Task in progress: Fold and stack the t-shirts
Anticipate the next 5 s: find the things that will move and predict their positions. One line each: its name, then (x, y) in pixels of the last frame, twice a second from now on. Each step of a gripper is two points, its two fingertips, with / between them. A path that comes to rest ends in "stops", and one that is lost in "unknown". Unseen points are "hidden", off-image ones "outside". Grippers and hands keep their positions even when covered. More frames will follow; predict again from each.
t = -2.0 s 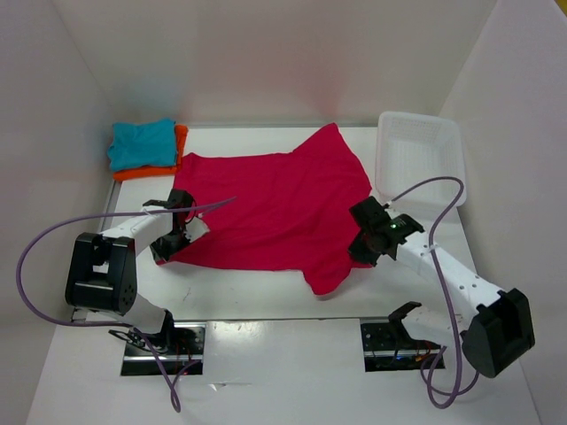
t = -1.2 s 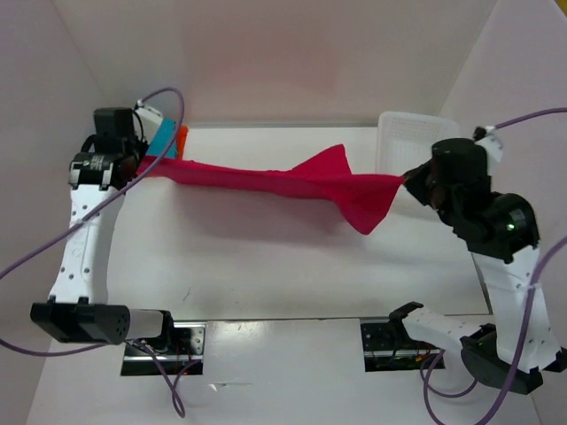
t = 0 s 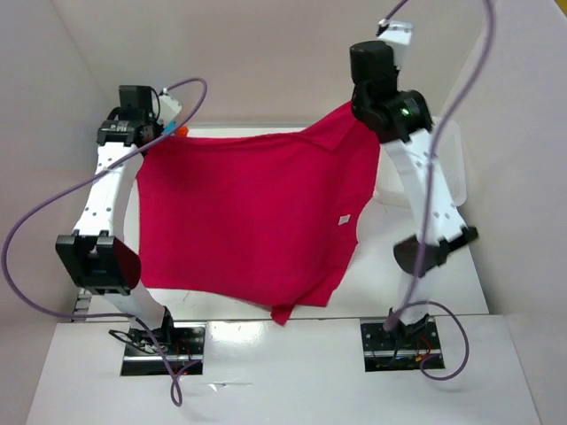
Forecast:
robot's left gripper: (132, 139)/(132, 139) (165, 153)/(165, 153) (159, 159)/(159, 159) (153, 166)/(153, 166) (147, 178)/(156, 188) (115, 203)/(137, 215) (122, 225)/(144, 234) (128, 224)/(151, 234) (122, 230)/(145, 241) stops
robot's right gripper: (375, 86)/(375, 86) (351, 118)/(351, 118) (344, 136)/(344, 136) (346, 182)/(346, 182) (332, 212)/(343, 215) (334, 242)/(353, 251) (348, 247)/(348, 247) (351, 204)/(369, 214) (284, 264)/(309, 260) (294, 264)/(311, 259) (309, 253)/(309, 253)

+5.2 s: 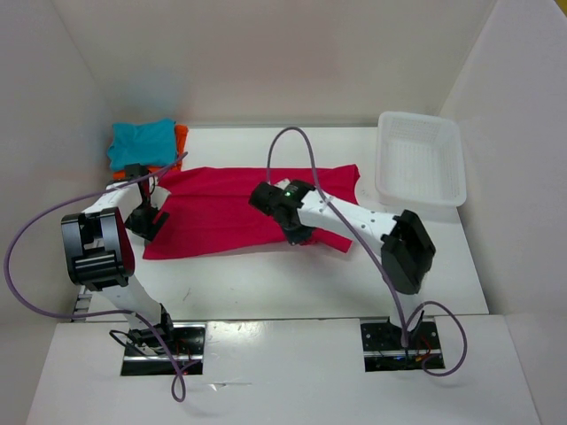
red t-shirt: (253, 209) (254, 200) (254, 200) (254, 200) (254, 200) (254, 200) (257, 202) (260, 206) (262, 209) (259, 201) (260, 199)
robot's left gripper: (123, 234)/(145, 245) (123, 234)/(146, 245) (123, 241)/(145, 252) (133, 223)/(152, 238) (151, 230)/(165, 244) (159, 238)/(159, 239) (157, 238)/(157, 238) (148, 237)/(148, 237) (146, 230)/(146, 230) (150, 213)/(150, 213) (157, 198)/(157, 198)
robot's right gripper: (306, 238)/(306, 238) (300, 179)/(317, 173) (325, 198)/(330, 197) (318, 229)/(330, 231) (319, 227)/(331, 231) (322, 229)/(330, 231) (326, 228)/(326, 228) (346, 257)/(346, 257) (353, 245)/(353, 245) (354, 199)/(354, 199) (356, 190)/(356, 190)

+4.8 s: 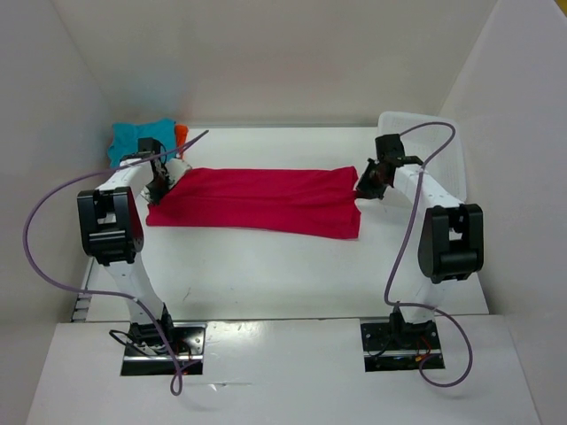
red t-shirt: (260, 200) (259, 198) (259, 198) (259, 198) (256, 198) (257, 214) (256, 223) stops
robot's left gripper: (154, 204)/(154, 204) (151, 196)/(158, 202) (125, 193)/(148, 206) (134, 209)/(157, 218) (155, 218)/(155, 218) (132, 246)/(151, 258) (146, 195)/(167, 207) (153, 219)/(157, 221) (129, 163)/(156, 173) (287, 189)/(295, 212) (300, 193)/(309, 209)
robot's right gripper: (357, 195)/(357, 195) (347, 177)/(357, 181) (350, 192)/(371, 202) (344, 219)/(363, 231) (349, 222)/(349, 222) (361, 229)/(361, 229) (365, 232)/(365, 232) (359, 229)/(359, 229) (355, 236)/(355, 236) (358, 237)/(366, 240) (362, 233)/(374, 238)

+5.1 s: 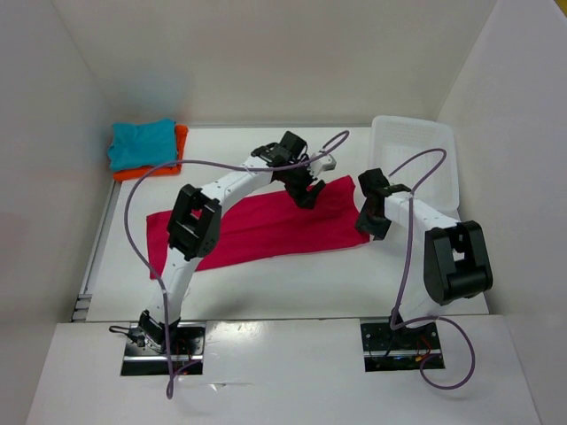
robot's left gripper: (305, 194)/(314, 209) (308, 202)/(315, 211) (307, 200)/(311, 206) (307, 210)/(310, 214) (309, 214)/(312, 217) (312, 217)/(312, 217) (310, 207)/(312, 209) (315, 232)/(318, 236) (317, 213)/(324, 224) (312, 217)/(319, 227) (312, 223)/(317, 231)

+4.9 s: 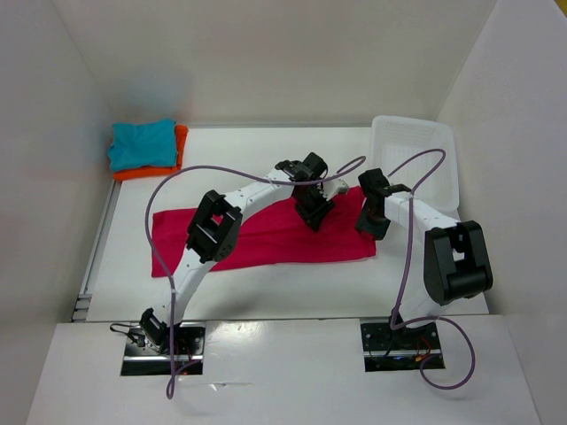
red t-shirt: (261, 233) (261, 233) (261, 233) (261, 232) (261, 231) (260, 230) (260, 231) (259, 231) (253, 231) (251, 228) (252, 224)
robot's left gripper: (312, 223)/(318, 231) (315, 227)/(316, 228) (315, 225)/(315, 225) (307, 205)/(307, 205) (296, 213)/(296, 213) (288, 197)/(302, 210) (187, 177)/(212, 190) (135, 209)/(162, 216) (144, 219)/(153, 221) stops
robot's right gripper: (362, 234)/(373, 238) (362, 234)/(373, 238) (362, 234)/(373, 238) (362, 234)/(373, 238) (362, 234)/(373, 238) (358, 232)/(375, 239) (353, 225)/(379, 238) (354, 242)/(373, 251) (356, 243)/(356, 243) (350, 236)/(350, 236) (356, 226)/(356, 226)

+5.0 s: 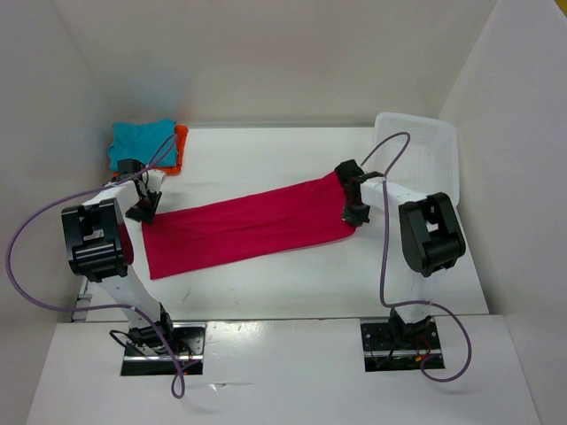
red t-shirt: (252, 224) (250, 224) (246, 223) (244, 216) (245, 210) (246, 210) (246, 210) (246, 210) (246, 210) (247, 210) (252, 212)
robot's left gripper: (140, 221)/(149, 223) (142, 224)/(150, 227) (137, 238)/(150, 241) (136, 247)/(155, 251) (138, 243)/(162, 247) (135, 227)/(161, 228) (124, 230)/(150, 225) (129, 228)/(155, 225) (130, 226)/(156, 224) (132, 225)/(156, 224) (164, 216)/(184, 227)
robot's right gripper: (356, 226)/(356, 226) (360, 224)/(360, 224) (346, 200)/(346, 200) (328, 165)/(328, 165) (324, 141)/(348, 144) (228, 175)/(258, 170) (231, 268)/(250, 265) (198, 286)/(219, 288) (198, 286)/(213, 288) (207, 288)/(207, 288) (262, 304)/(262, 304)

